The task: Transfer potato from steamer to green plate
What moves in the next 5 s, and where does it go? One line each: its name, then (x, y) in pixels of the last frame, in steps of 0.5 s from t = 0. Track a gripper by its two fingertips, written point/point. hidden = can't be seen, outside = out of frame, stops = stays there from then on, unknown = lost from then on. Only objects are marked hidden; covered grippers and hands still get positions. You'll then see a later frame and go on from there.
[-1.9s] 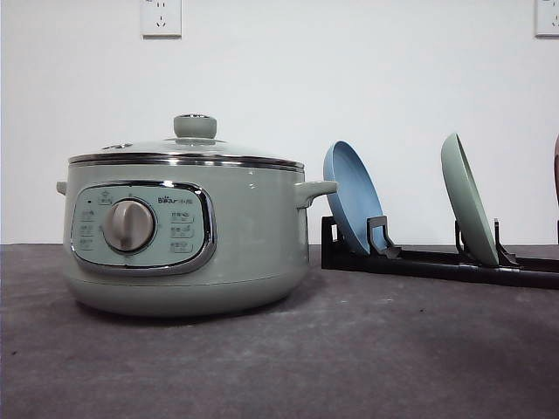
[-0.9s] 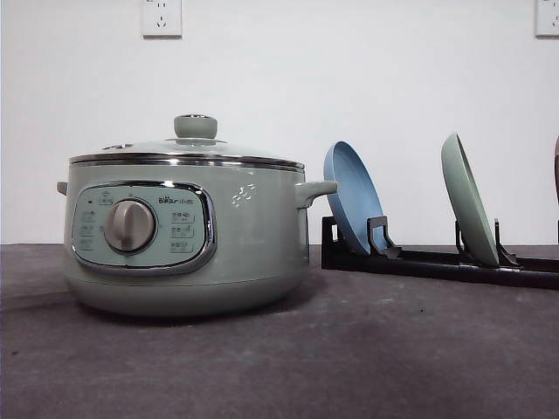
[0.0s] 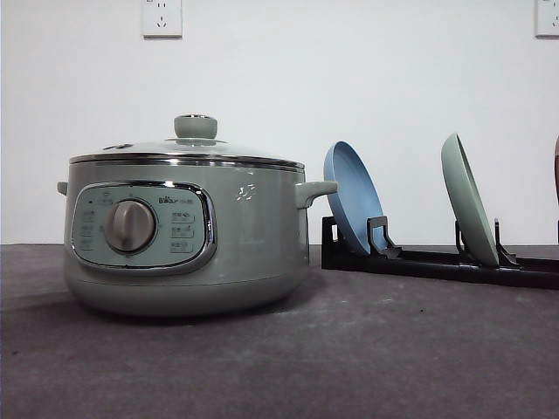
green plate: (469, 200) (469, 200) (469, 200) (469, 200) (469, 200) (469, 200) (468, 199) (466, 166) (496, 61) (509, 35) (515, 42)
right gripper: outside outside outside (472, 0)/(525, 19) (433, 61)/(494, 86) (422, 125)/(472, 143) (432, 143)/(458, 149) (445, 112)/(452, 111) outside outside outside

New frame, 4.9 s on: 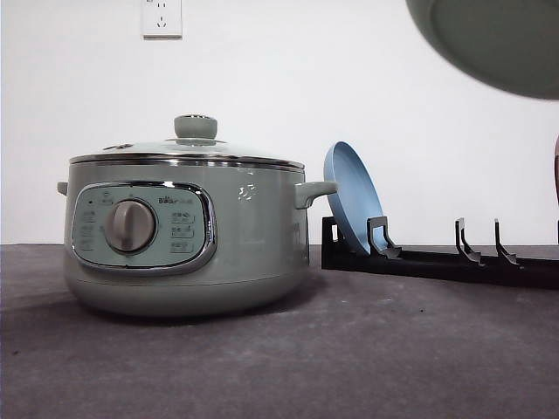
green plate: (515, 22) (515, 170) (498, 291) (473, 347) stops
left gripper: outside outside outside outside outside outside outside (80, 7)/(144, 0) (116, 51)/(181, 37) (165, 114)/(231, 94) (172, 139)/(234, 124)
right gripper: outside (462, 134)/(472, 127) (431, 277)/(440, 266) (369, 355)/(410, 331) (380, 98)/(445, 124) outside outside outside outside outside outside

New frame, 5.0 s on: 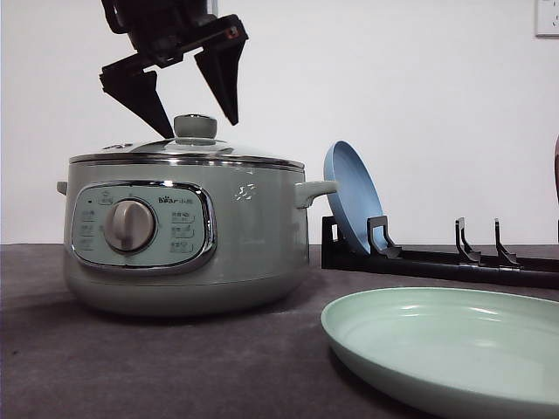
glass steamer lid with knob: (188, 148) (188, 148) (189, 148) (186, 112) (183, 76) (143, 78) (72, 86) (38, 89) (31, 89) (26, 90) (26, 90)
left gripper: (172, 139)/(235, 124) (177, 135)/(223, 129) (179, 134)/(217, 131) (176, 93)/(214, 90) (171, 51)/(210, 48) (134, 53)/(172, 52) (63, 61)/(101, 63) (27, 65)/(66, 67) (20, 66)/(59, 67) (14, 66)/(54, 67) (14, 66)/(54, 67)
right gripper: outside outside outside outside outside outside outside outside outside (197, 85)/(258, 120) (173, 143)/(228, 170)

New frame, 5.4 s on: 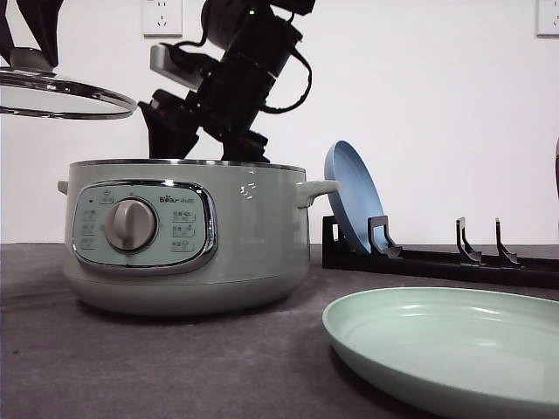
orange-brown potato: hidden hidden hidden (239, 55) (310, 63) (427, 75) (516, 109) (496, 225) (483, 300) (484, 313) (485, 323)
right gripper: (154, 190)/(204, 209) (162, 209)/(201, 223) (168, 219)/(198, 230) (199, 108)/(236, 110) (285, 65)/(325, 61) (403, 78)/(445, 73) (491, 113)/(537, 106) (458, 230)/(512, 223) (438, 306)/(498, 298) (440, 321)/(500, 312) (434, 298)/(504, 297)

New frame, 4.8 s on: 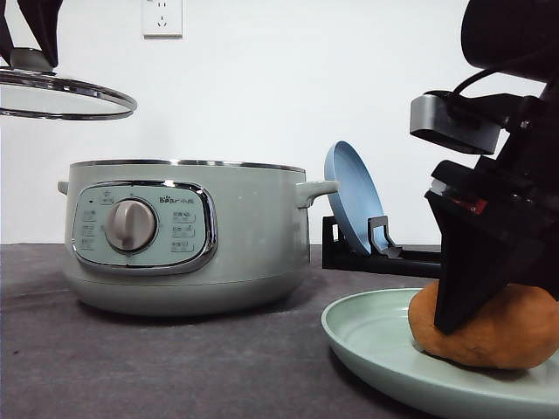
glass steamer lid with knob: (26, 90) (26, 90) (26, 90) (44, 89) (83, 86) (156, 78) (187, 80) (181, 122) (183, 141) (184, 144) (186, 147)
left gripper: (13, 66)/(54, 67) (13, 66)/(54, 67) (13, 66)/(55, 67) (31, 65)/(72, 66) (72, 62)/(113, 63) (145, 51)/(186, 51) (175, 50)/(218, 52) (171, 95)/(214, 97) (174, 121)/(215, 121) (176, 125)/(216, 124) (178, 131)/(217, 130)
right gripper: (443, 332)/(502, 321) (422, 247)/(507, 261) (493, 0)/(555, 36) outside outside outside outside outside outside outside outside

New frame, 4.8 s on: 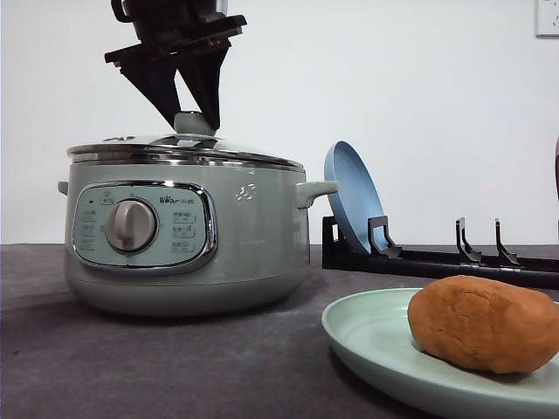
left gripper: (177, 131)/(217, 130) (179, 132)/(217, 130) (180, 132)/(218, 130) (181, 132)/(220, 130) (180, 132)/(219, 130) (179, 132)/(219, 130) (164, 100)/(215, 91) (143, 55)/(210, 37) outside outside outside

